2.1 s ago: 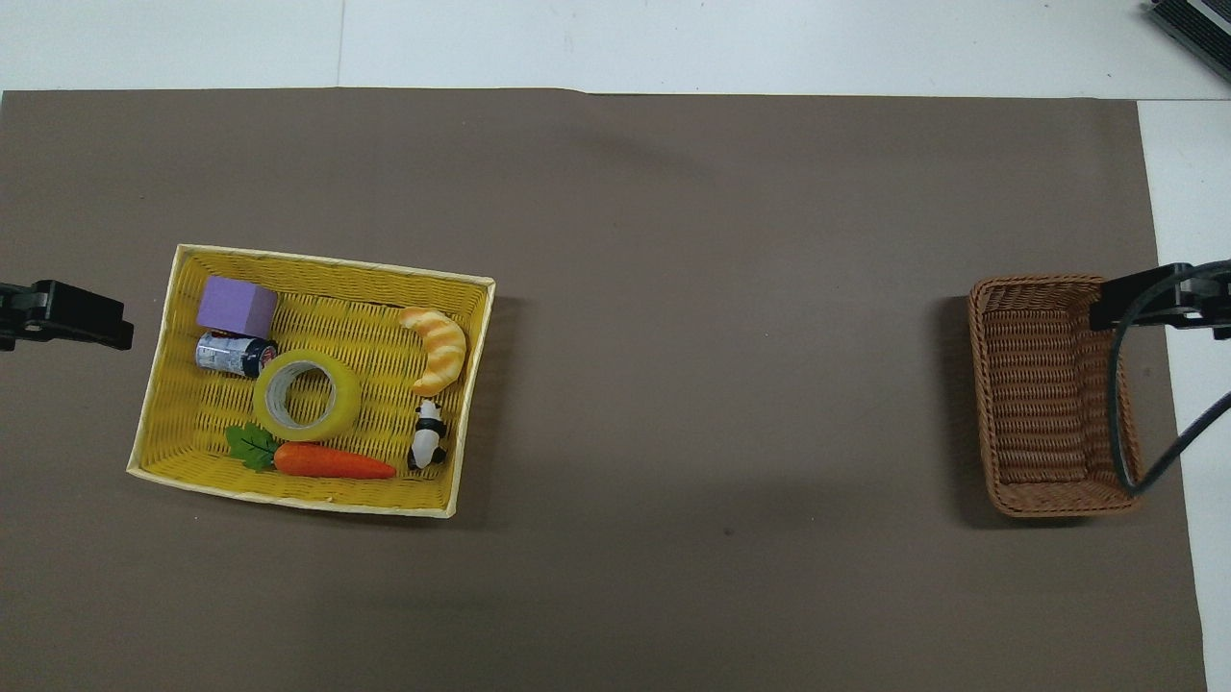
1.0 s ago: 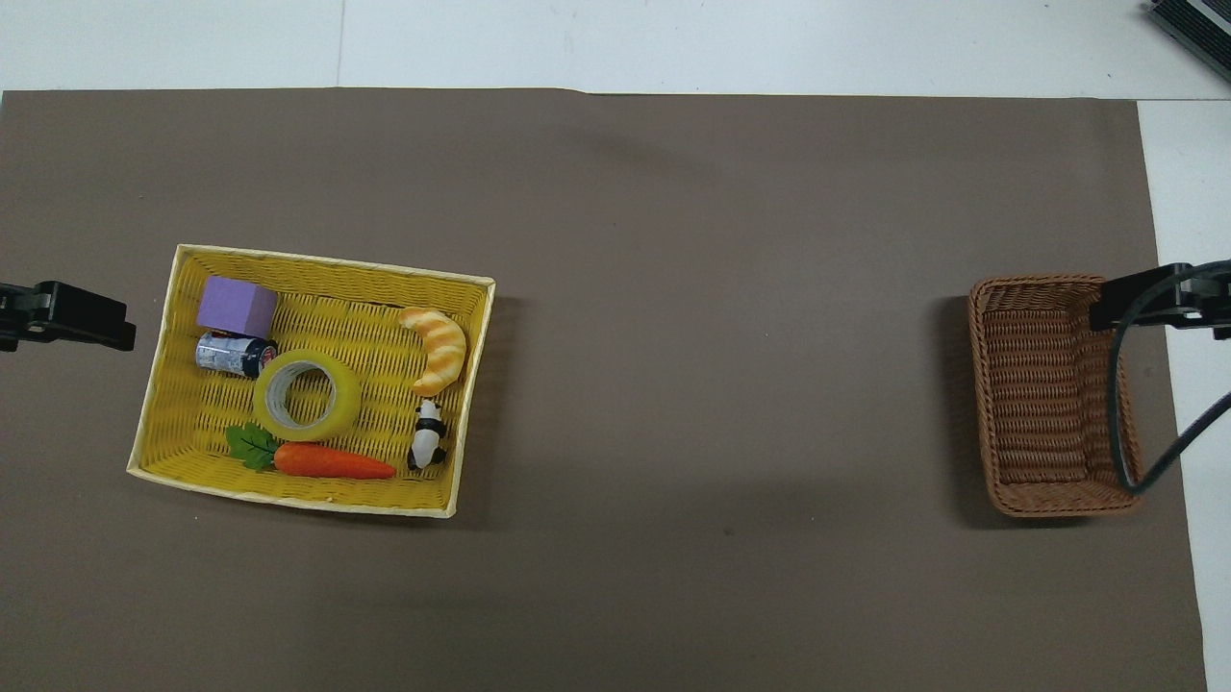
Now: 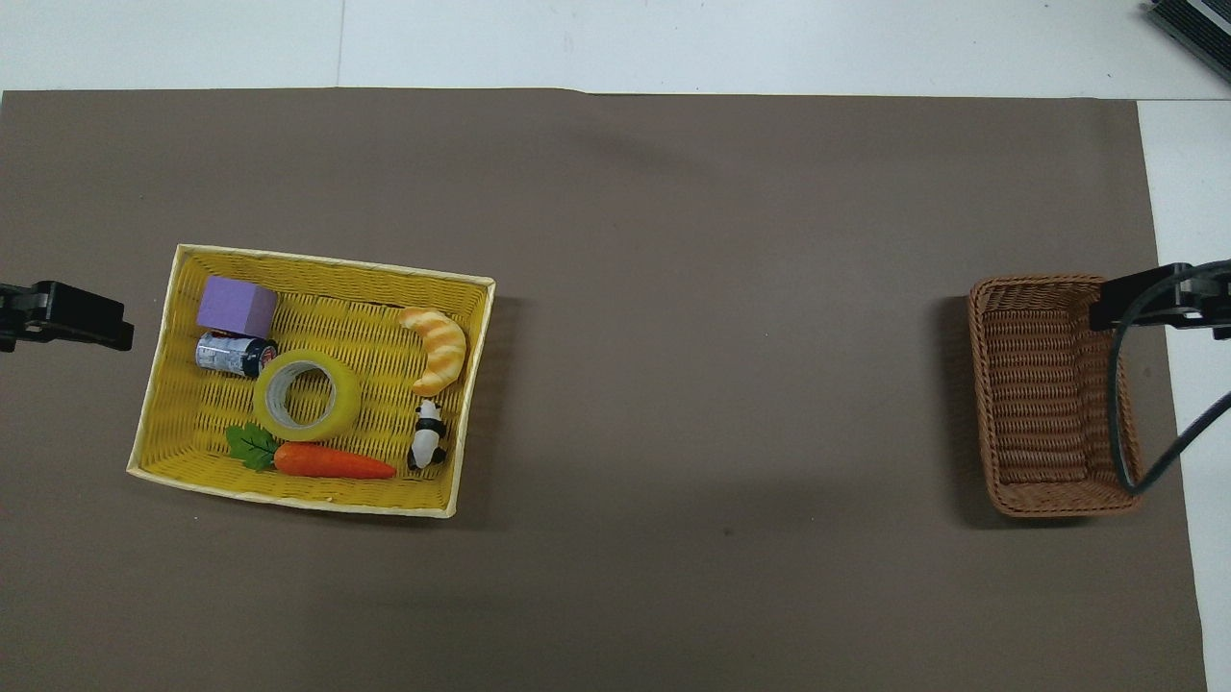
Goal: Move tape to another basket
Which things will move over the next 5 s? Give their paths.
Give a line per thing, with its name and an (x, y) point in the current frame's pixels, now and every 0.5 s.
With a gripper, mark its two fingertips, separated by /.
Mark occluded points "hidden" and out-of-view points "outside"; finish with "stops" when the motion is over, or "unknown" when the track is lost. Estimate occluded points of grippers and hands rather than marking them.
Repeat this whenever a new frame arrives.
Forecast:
robot's left gripper: (119, 335)/(8, 337) (118, 335)/(6, 338) (116, 337)/(5, 341) (120, 343)/(13, 350) (159, 337)/(68, 347) (212, 354)/(151, 362) (259, 377)/(217, 385) (294, 384)/(256, 390) (266, 374)/(221, 382) (279, 394)/(237, 403) (282, 397)/(261, 402)

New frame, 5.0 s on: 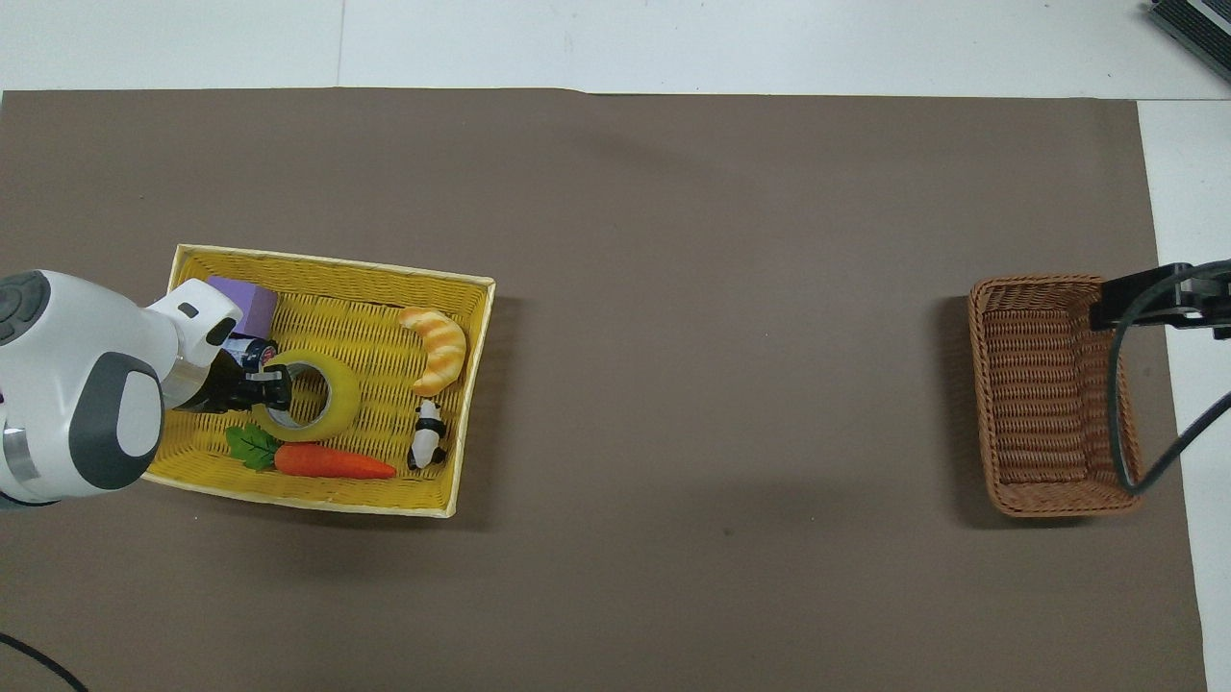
yellow tape roll: (306, 394) (285, 363) (350, 345) (489, 361) (604, 365) (701, 398) (760, 426) (770, 413) (777, 413) (783, 395) (895, 355)
robot's left gripper: (283, 397)/(260, 402) (258, 368)/(241, 371) (325, 348)/(306, 351) (468, 368)/(449, 371) (578, 372)/(561, 377) (671, 401)/(653, 405) (728, 426)/(709, 430) (739, 411)/(720, 415) (745, 414)/(726, 418) (752, 384)/(679, 411) (585, 320)/(520, 363)
robot's right gripper: (1217, 324)/(1101, 317) (1217, 324)/(1101, 317) (1217, 324)/(1101, 317) (1213, 329)/(1097, 322) (1135, 346)/(1028, 343) (921, 373)/(839, 369) (847, 407)/(774, 392) (847, 424)/(777, 408) (819, 428)/(781, 420) (814, 419)/(795, 413) (914, 371)/(908, 368)

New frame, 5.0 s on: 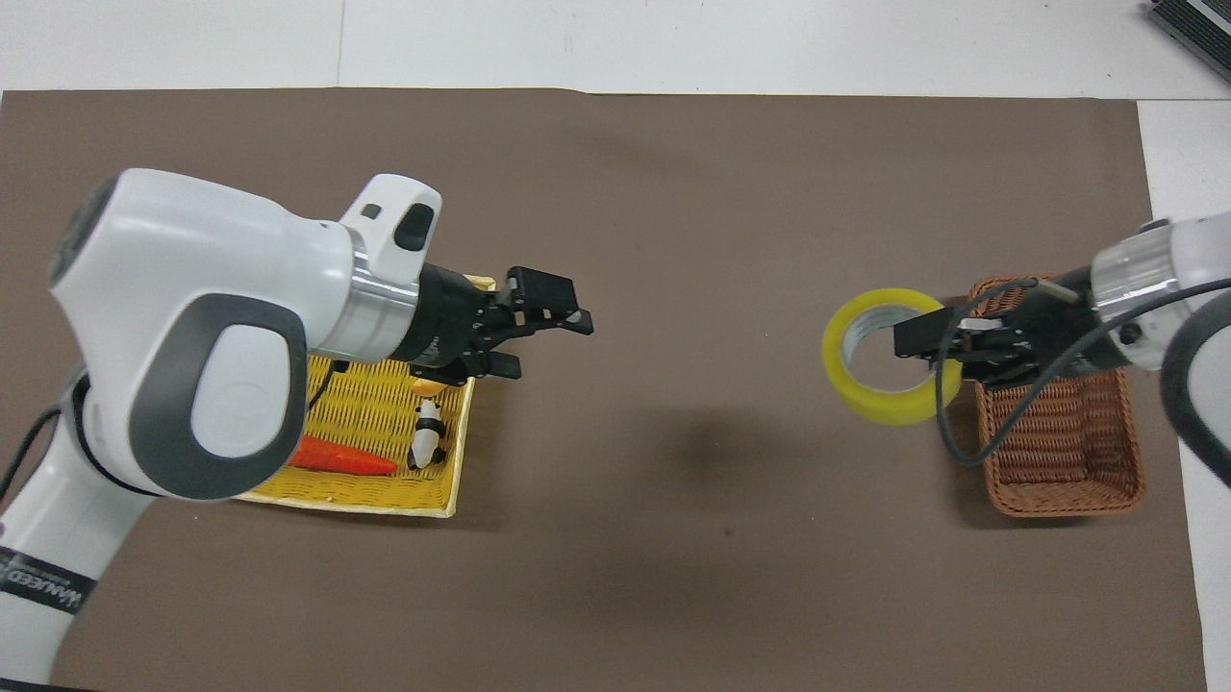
yellow tape roll: (891, 356) (1002, 348) (1034, 363) (1044, 383) (1048, 393) stops
robot's left gripper: (593, 323)/(528, 365) (523, 325)/(453, 357) (312, 315)/(237, 330) (154, 328)/(53, 323) (138, 325)/(36, 321) stops
robot's right gripper: (906, 372)/(900, 370) (1021, 355)/(1016, 354) (1063, 373)/(1059, 373) (1061, 389)/(1057, 388) (1074, 391)/(1050, 392) (1106, 355)/(1055, 358) (1090, 288)/(1015, 281) (1092, 313)/(1003, 296) (1195, 352)/(1085, 327) outside/(1144, 351) outside/(1152, 354)

